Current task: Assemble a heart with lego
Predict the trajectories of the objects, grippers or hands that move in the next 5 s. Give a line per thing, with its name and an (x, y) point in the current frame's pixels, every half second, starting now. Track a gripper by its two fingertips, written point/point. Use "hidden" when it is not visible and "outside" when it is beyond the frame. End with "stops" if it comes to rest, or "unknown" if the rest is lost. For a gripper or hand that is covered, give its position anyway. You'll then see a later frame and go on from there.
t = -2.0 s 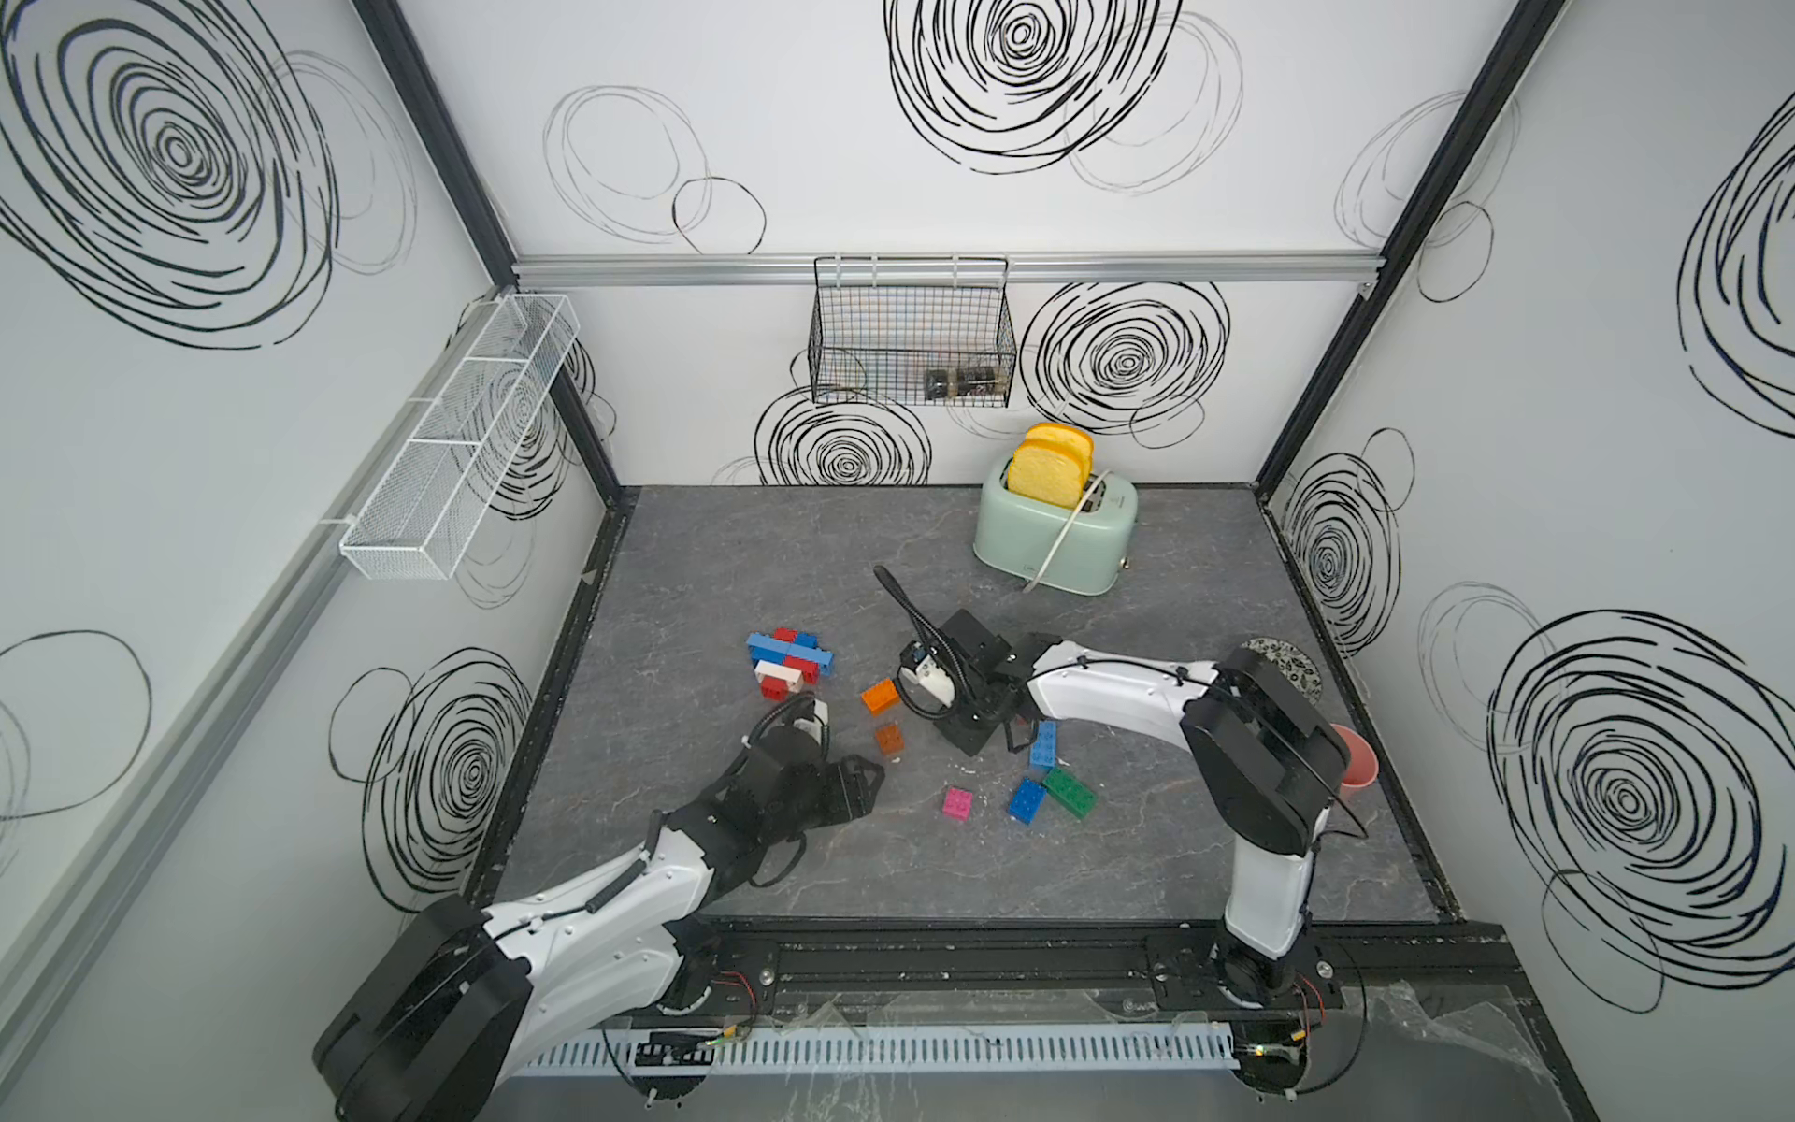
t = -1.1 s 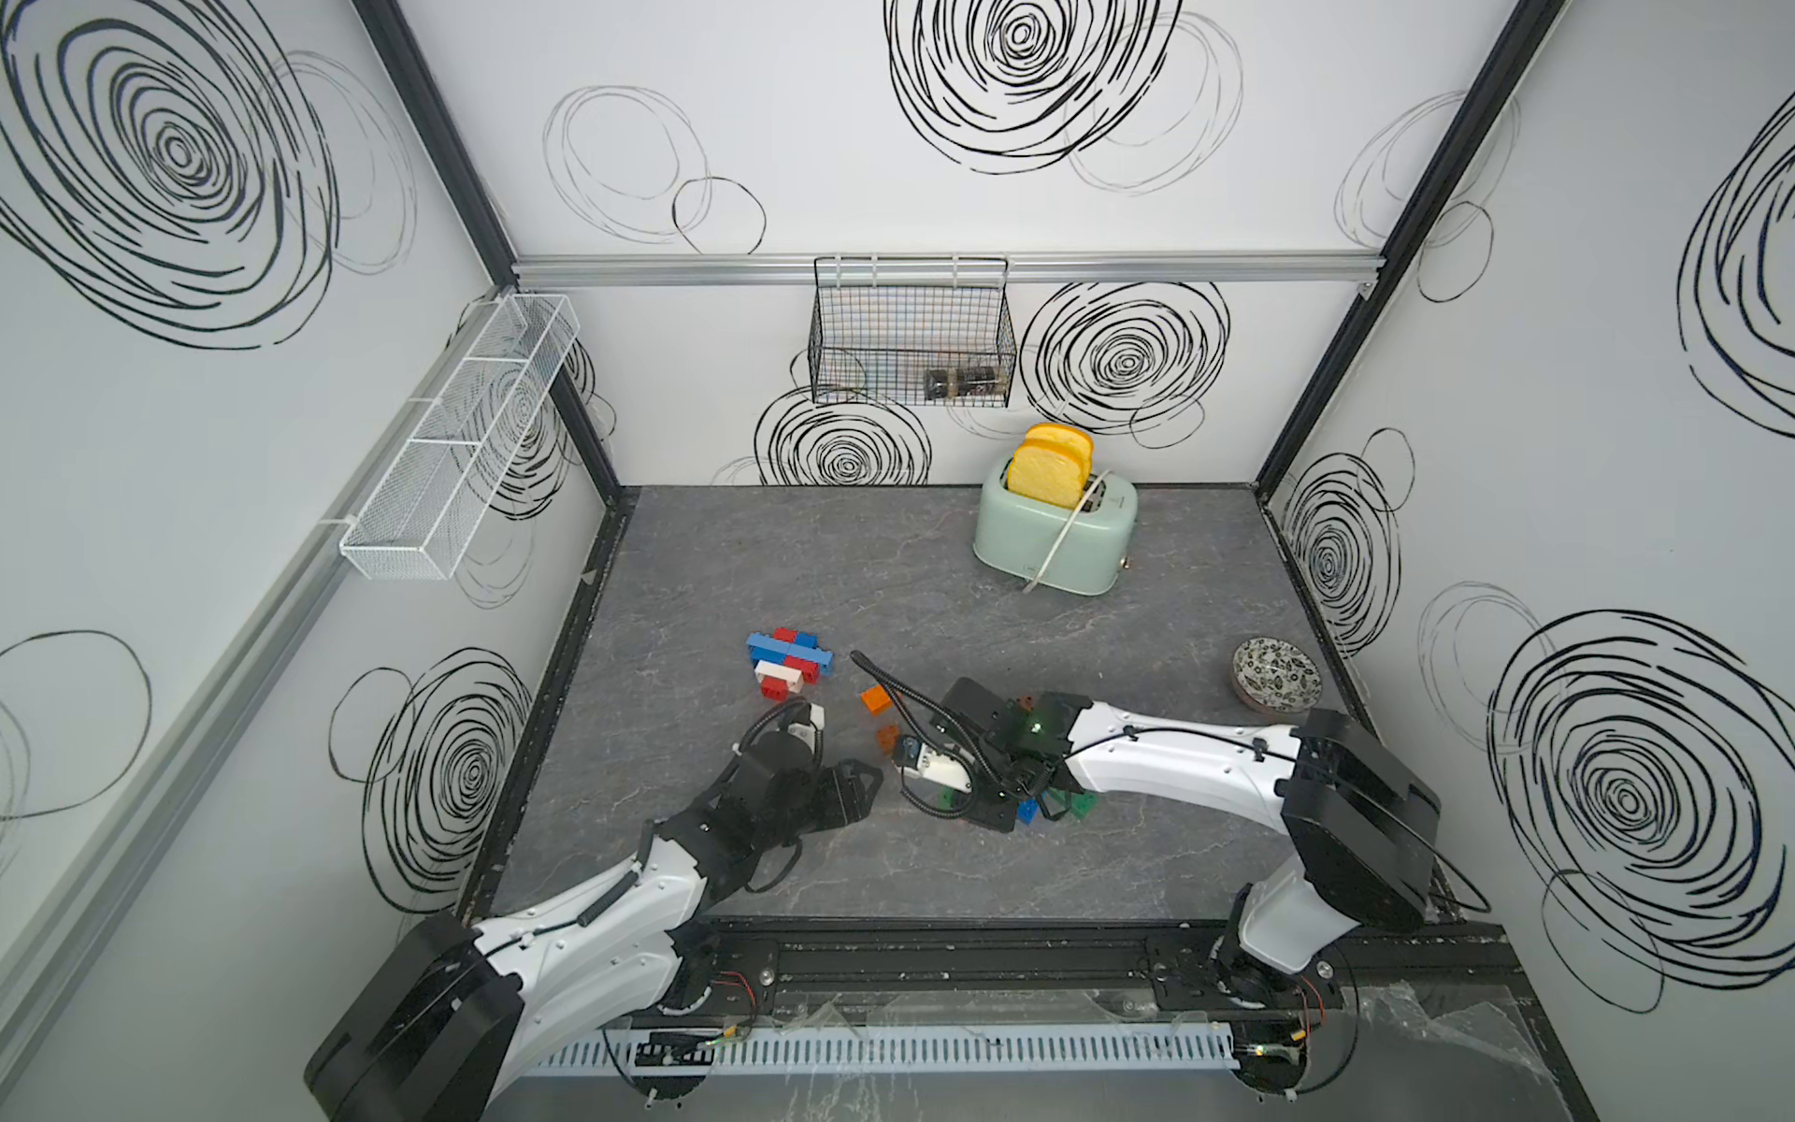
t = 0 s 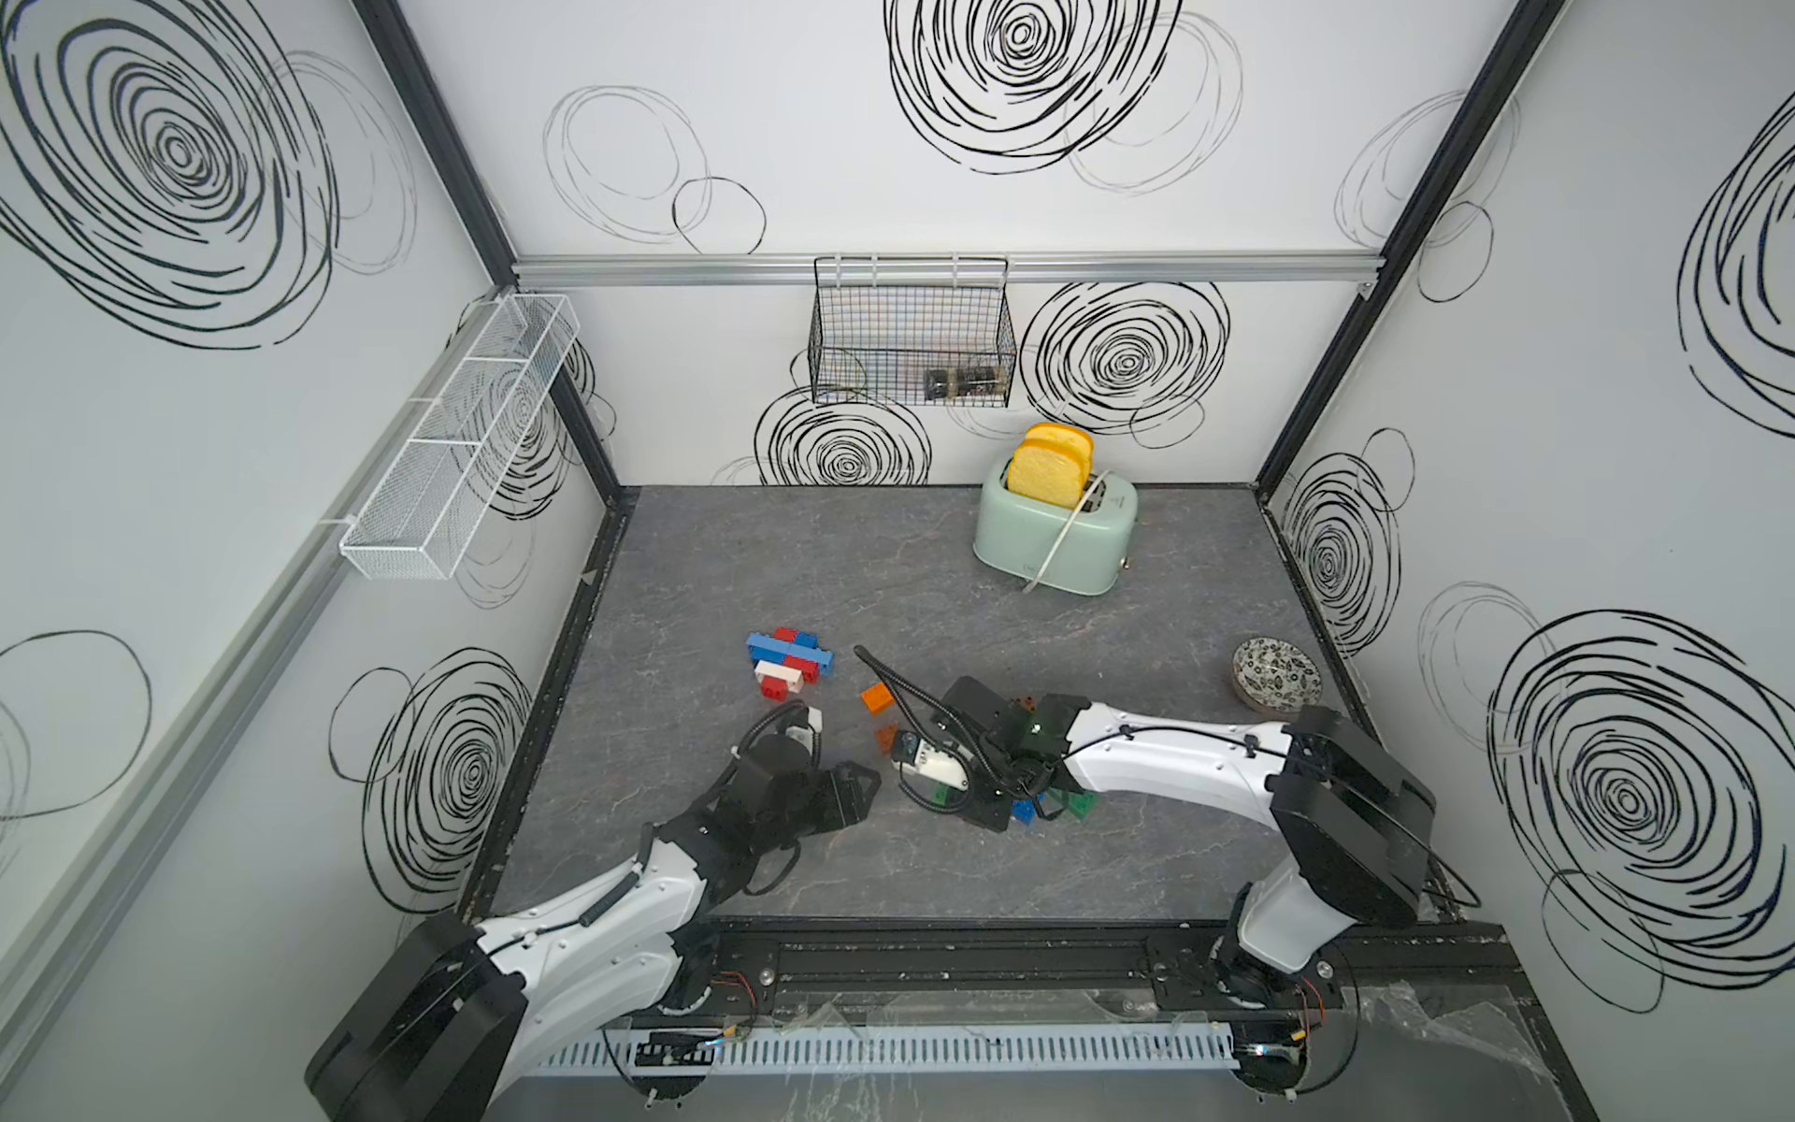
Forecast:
left gripper: (869, 811)/(881, 774) (864, 807)/(876, 770) (859, 803)/(871, 767) (849, 795)/(858, 761) (852, 796)/(860, 762) (869, 804)/(878, 774) (891, 815)/(902, 788) stops
right gripper: (928, 785)/(948, 813) (928, 784)/(948, 812) (928, 783)/(948, 811) (926, 783)/(937, 813) (923, 787)/(932, 818) (947, 804)/(964, 833) (980, 825)/(1009, 851) (1008, 812)/(1037, 837) (994, 801)/(1020, 827) stops

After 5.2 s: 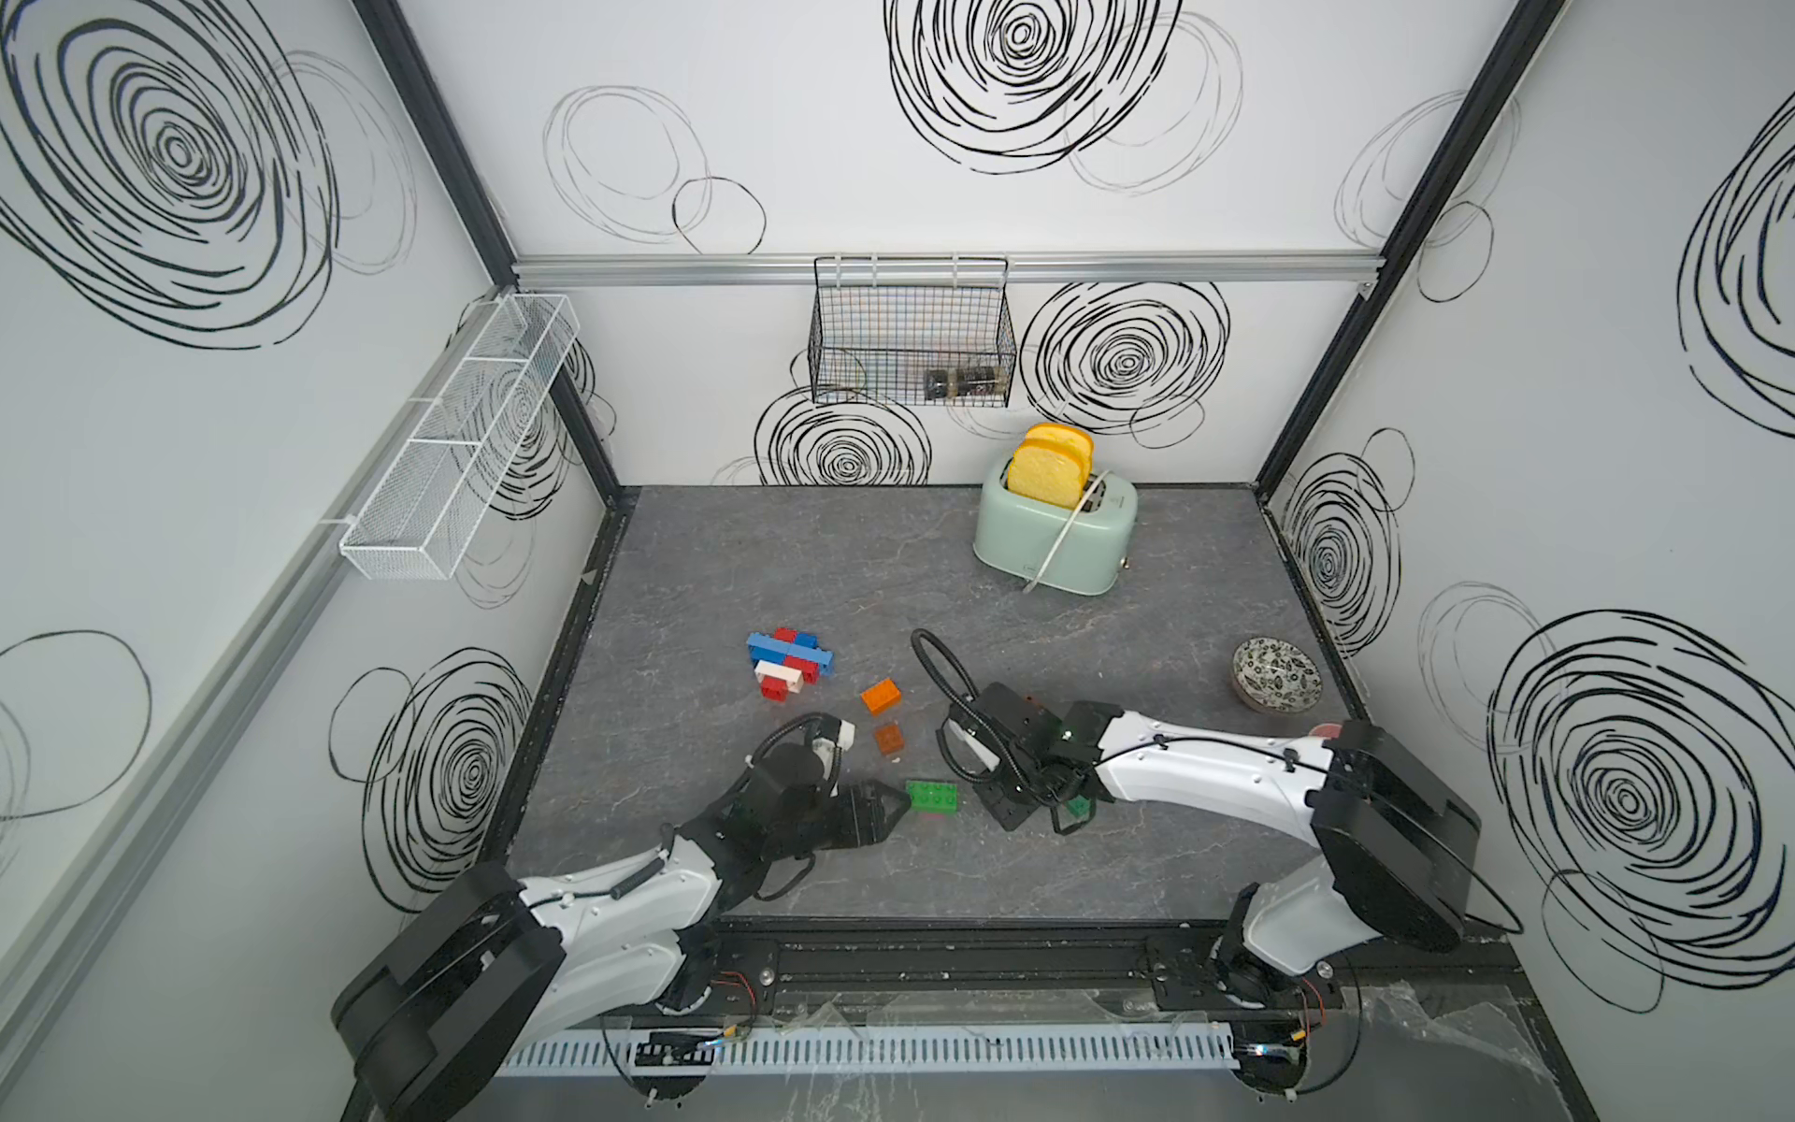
left gripper: (900, 816)/(912, 794) (910, 814)/(918, 794) (918, 811)/(924, 789) (922, 809)/(926, 787) (922, 808)/(926, 785) (920, 808)/(926, 784) (919, 808)/(924, 783) (913, 809)/(918, 784) (892, 811)/(900, 787) (859, 804)/(871, 778) (825, 788)/(839, 752)
right gripper: (990, 802)/(1015, 827) (985, 795)/(1015, 816) (966, 796)/(1000, 818) (954, 790)/(984, 813) (946, 785)/(973, 808) (941, 787)/(967, 809) (940, 788)/(965, 811) (938, 790)/(965, 813) (933, 794)/(964, 815) (920, 772)/(955, 791) (900, 718)/(937, 735)

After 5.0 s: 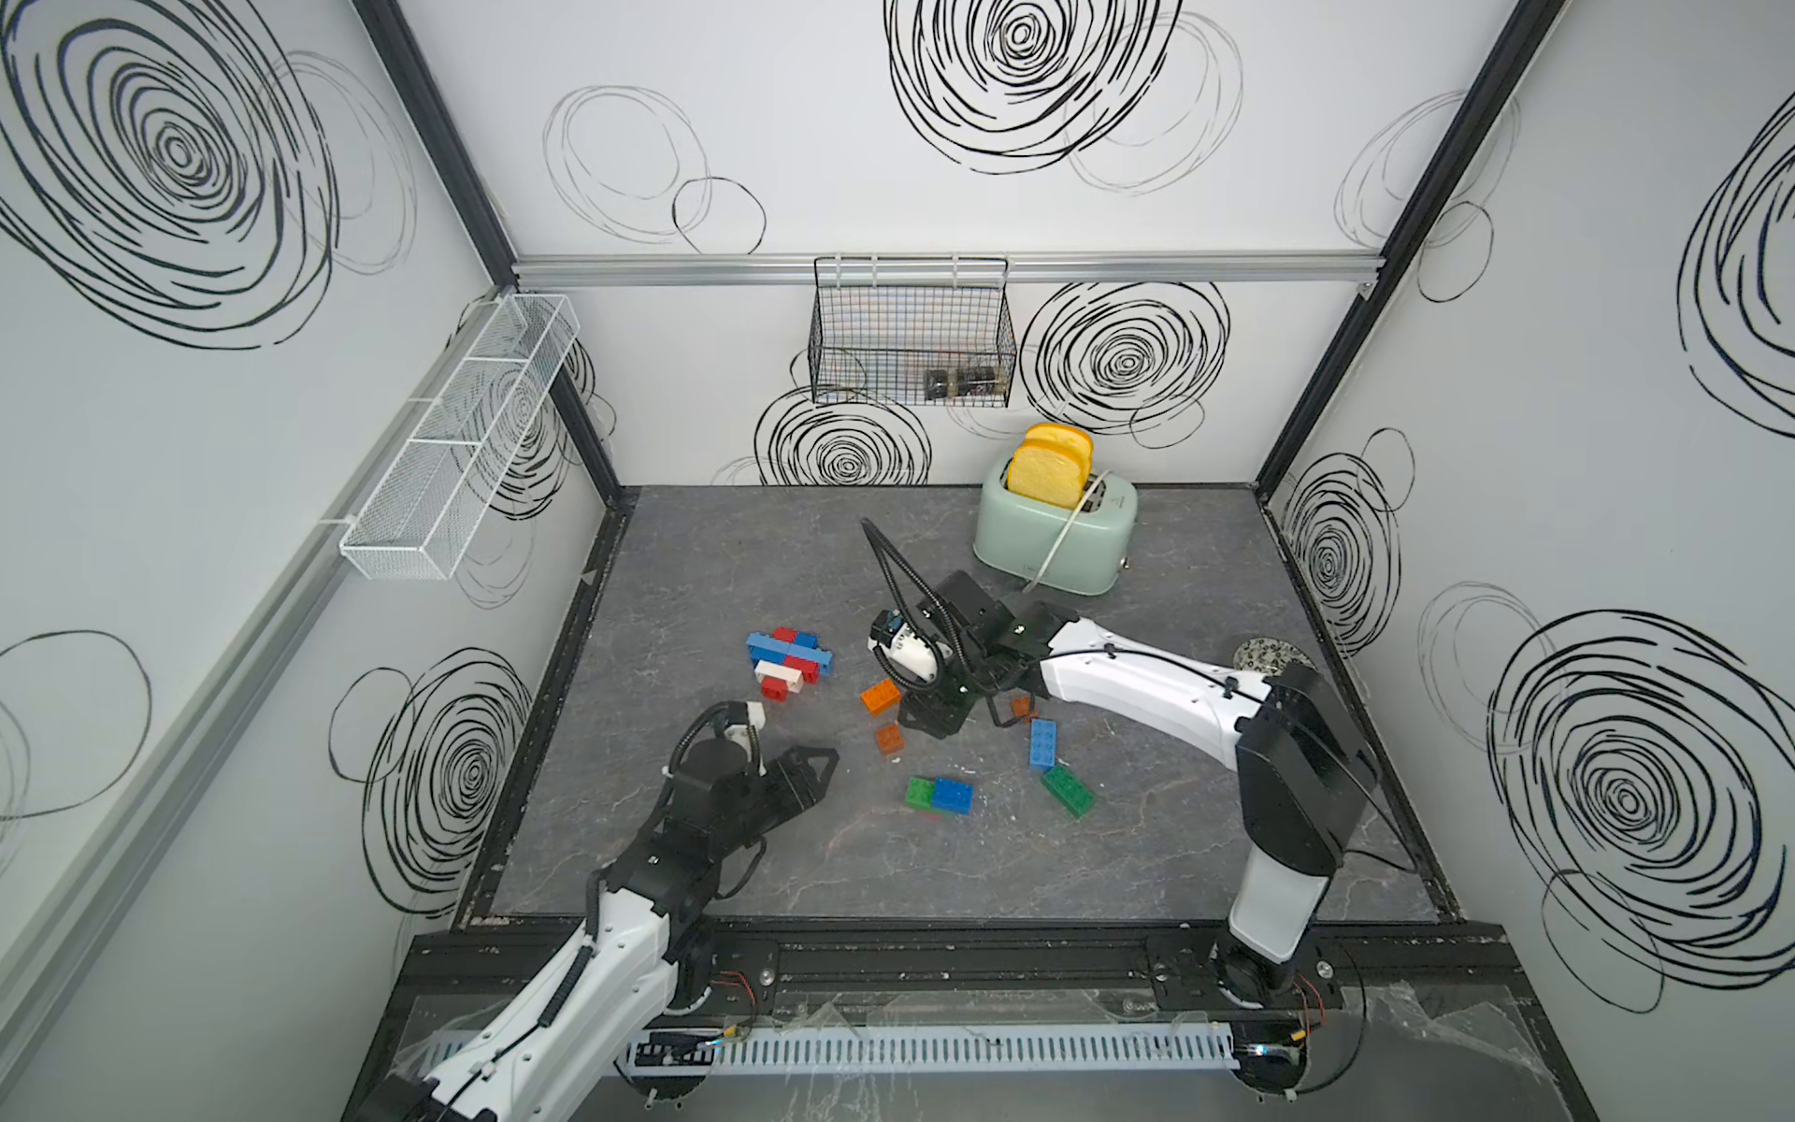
orange lego brick: (881, 696) (881, 696) (881, 696) hidden hidden hidden hidden hidden hidden (942, 718) hidden
left gripper: (825, 788)/(839, 752) (828, 790)/(840, 756) (830, 791)/(841, 760) (830, 791)/(841, 760) (843, 793)/(854, 763) (867, 797)/(878, 769) (878, 791)/(889, 763) (876, 788)/(888, 760) (873, 784)/(887, 756) (855, 783)/(869, 752) (842, 789)/(856, 758)
right gripper: (900, 718)/(937, 735) (890, 708)/(919, 727) (878, 696)/(901, 718) (868, 689)/(892, 708) (897, 695)/(923, 714) (959, 710)/(987, 732) (968, 726)/(999, 752) (965, 724)/(996, 748) (963, 722)/(994, 745) (927, 727)/(959, 749) (907, 762)/(939, 785)

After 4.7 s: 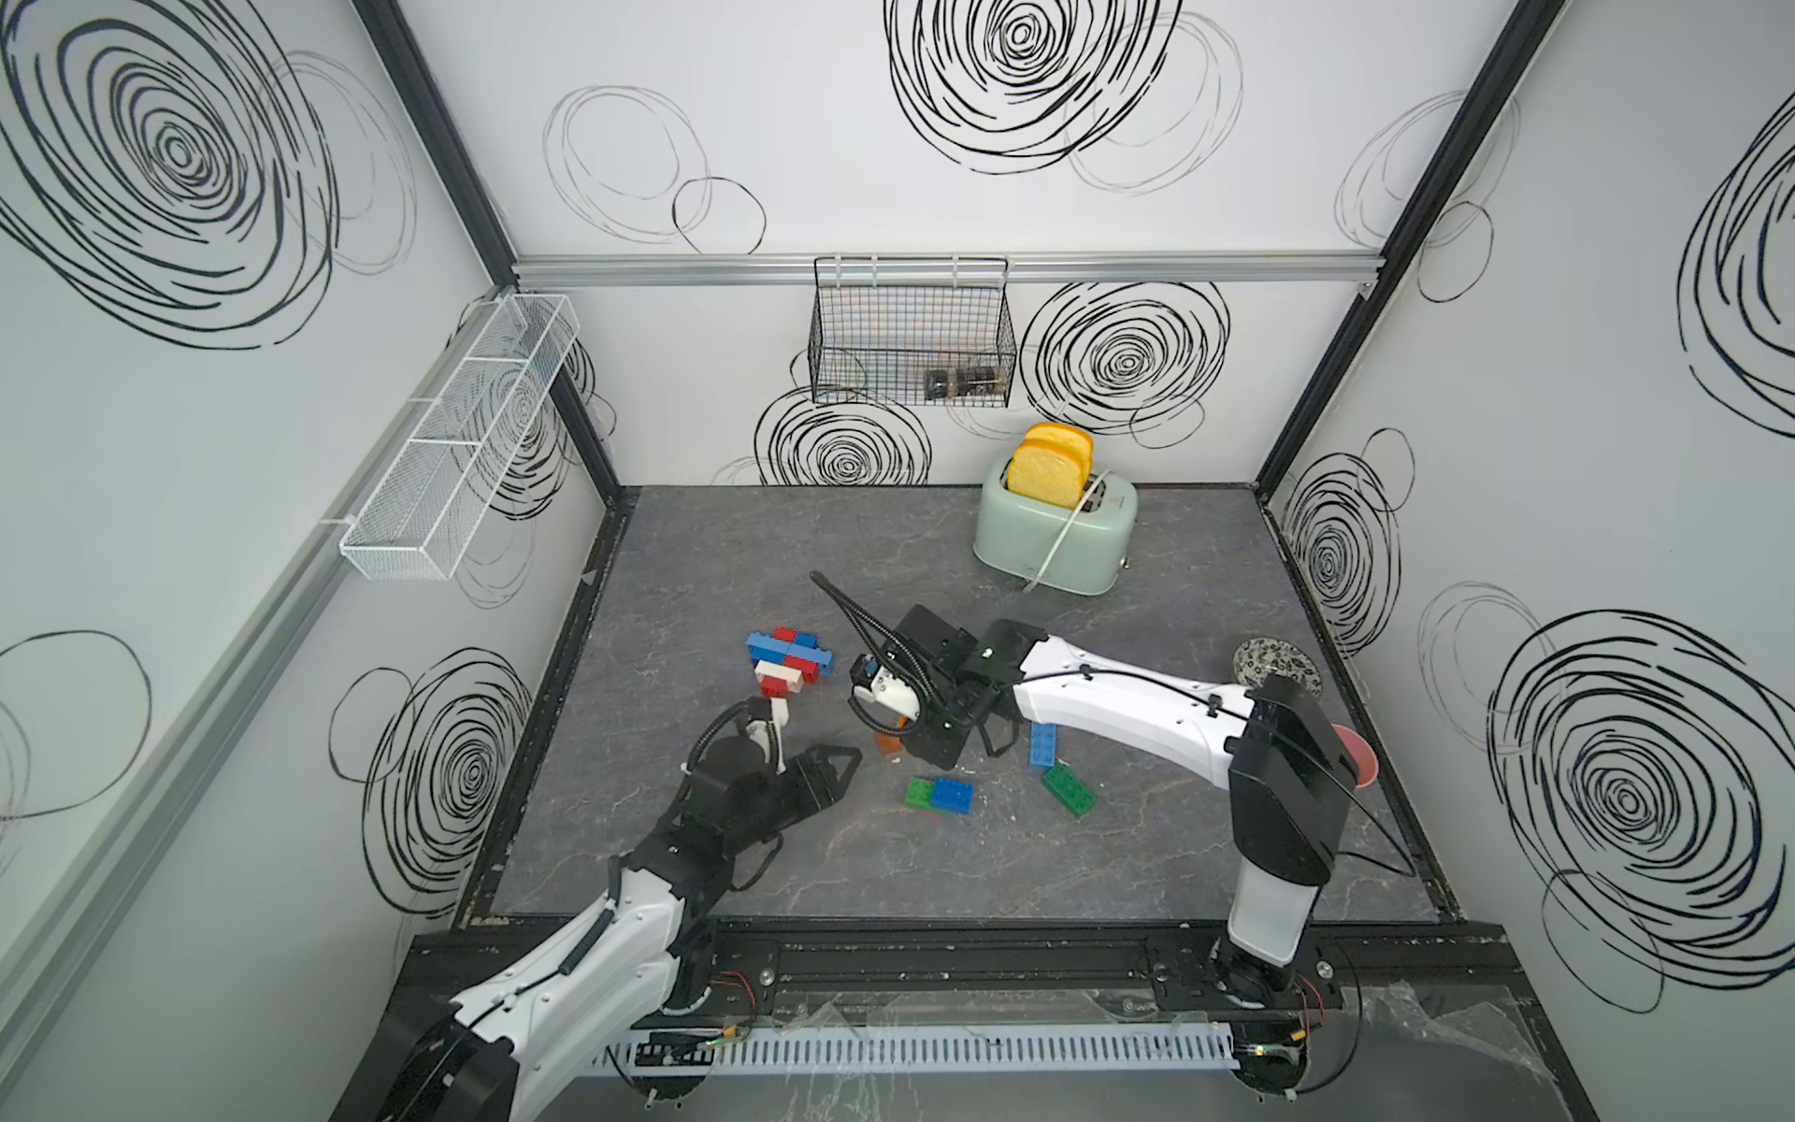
left gripper: (847, 783)/(861, 752) (839, 794)/(853, 763) (839, 794)/(853, 763) (839, 794)/(853, 763) (839, 794)/(853, 763) (839, 794)/(853, 763) (848, 798)/(859, 770) (883, 810)/(900, 782) (904, 816)/(920, 791) stops
right gripper: (909, 741)/(942, 763) (906, 777)/(937, 799) (906, 783)/(937, 808) (906, 785)/(937, 810) (908, 783)/(939, 808) (909, 787)/(940, 812) (897, 793)/(935, 816) (940, 753)/(977, 778) (1029, 737)/(1059, 766) (1025, 734)/(1053, 759) (1012, 743)/(1036, 767)

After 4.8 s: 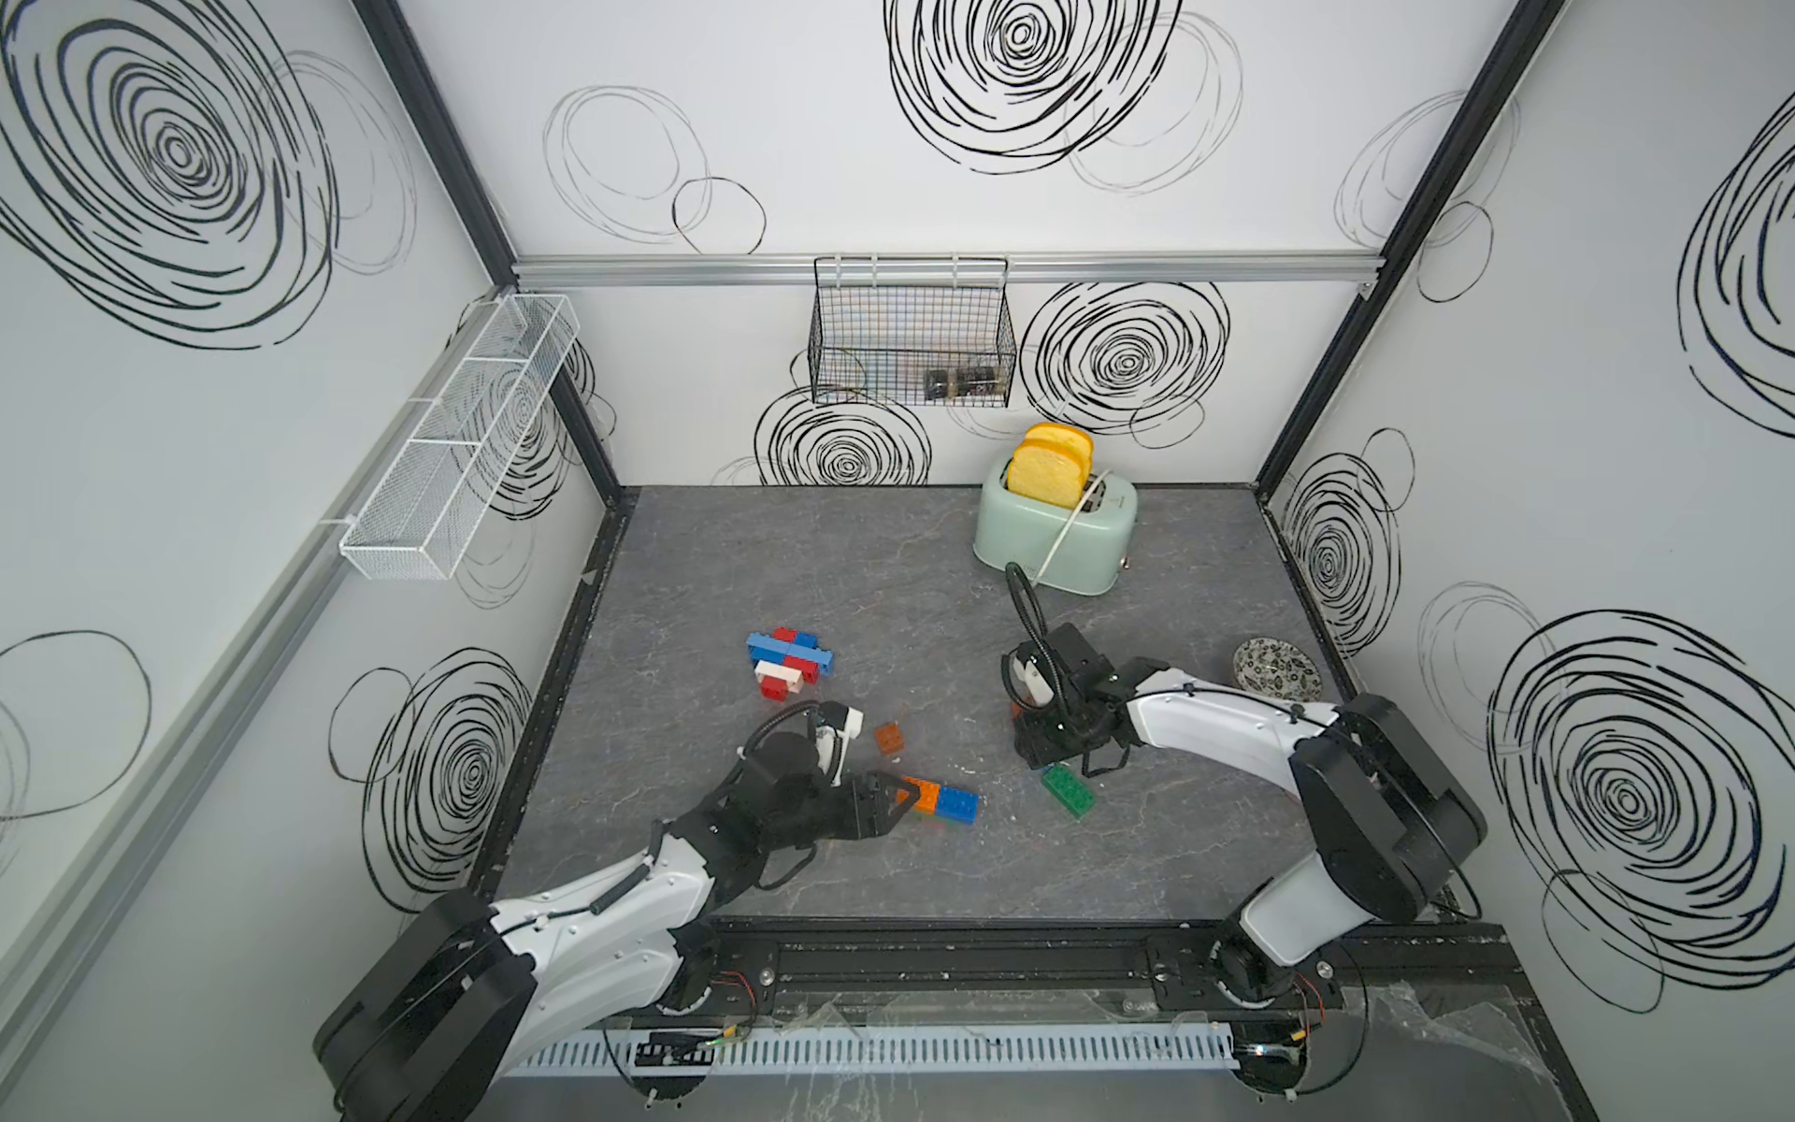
right gripper: (1018, 741)/(1043, 766) (1002, 747)/(1025, 770) (992, 754)/(1018, 778) (983, 768)/(1014, 793) (968, 790)/(1002, 815) (961, 793)/(993, 819) (957, 791)/(985, 819) stops

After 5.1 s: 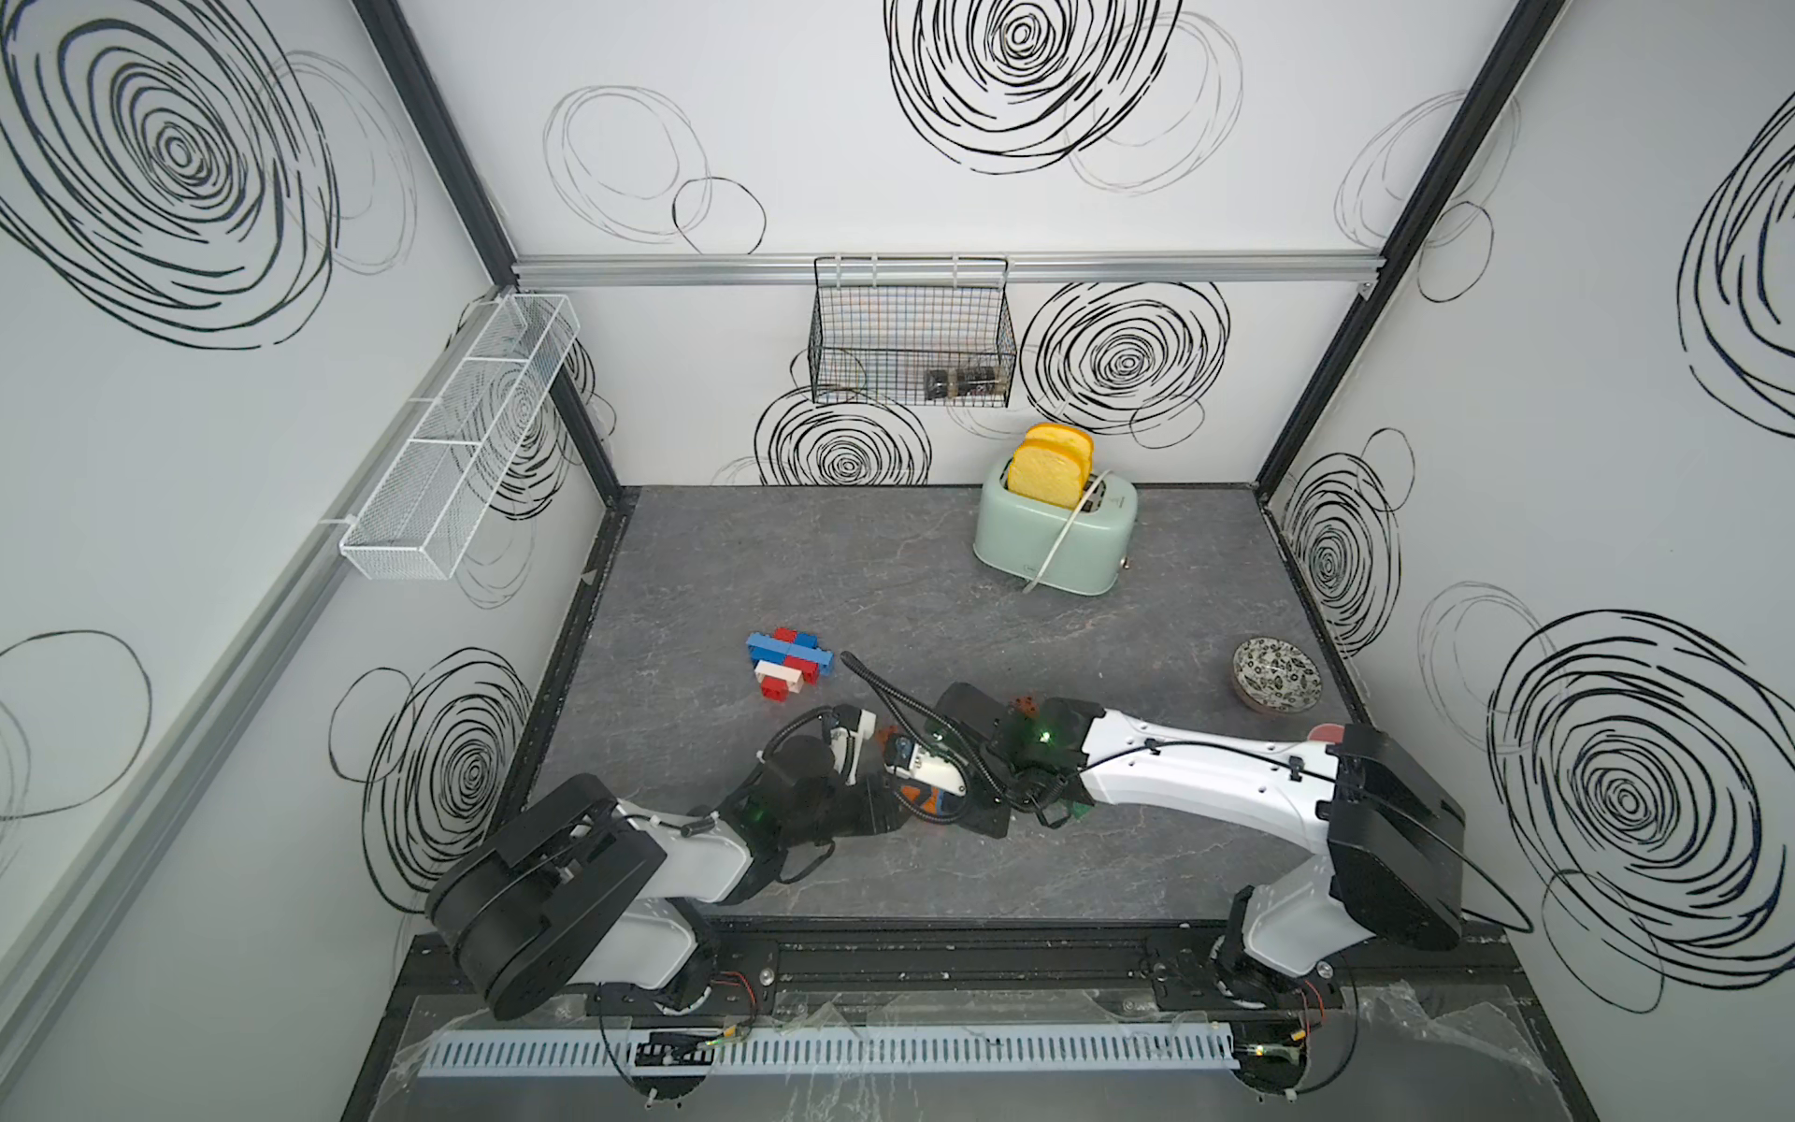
right gripper: (954, 802)/(982, 830) (954, 805)/(982, 833) (954, 802)/(982, 830) (954, 799)/(983, 827) (956, 797)/(988, 823) (992, 760)/(1027, 788) (1034, 741)/(1066, 767) (1042, 766)/(1070, 789) (1033, 793)/(1060, 818) stops

